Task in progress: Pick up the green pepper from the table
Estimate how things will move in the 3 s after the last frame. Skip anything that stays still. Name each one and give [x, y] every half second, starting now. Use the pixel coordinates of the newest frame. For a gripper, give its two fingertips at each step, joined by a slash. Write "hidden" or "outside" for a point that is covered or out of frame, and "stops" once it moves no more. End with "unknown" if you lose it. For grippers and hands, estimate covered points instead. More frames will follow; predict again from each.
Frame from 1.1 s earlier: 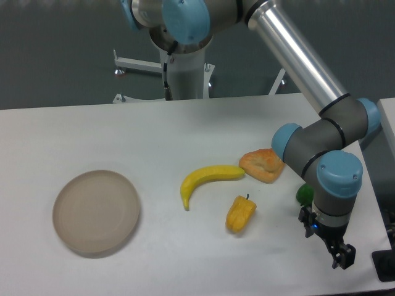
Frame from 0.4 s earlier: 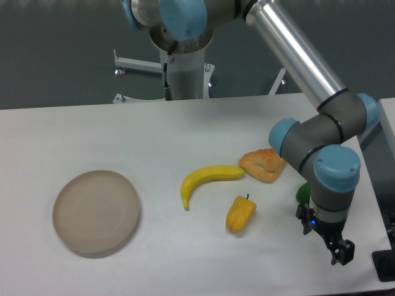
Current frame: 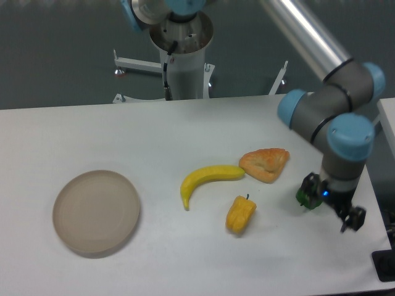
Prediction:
green pepper: [312, 192] [312, 192] [312, 192] [312, 192] [312, 192] [315, 194] [323, 192]
gripper: [340, 233]/[310, 209] [356, 190]/[324, 172] [341, 192]/[311, 175] [338, 193]/[308, 176] [332, 194]/[303, 178] [323, 194]/[310, 187] [330, 193]/[319, 188]

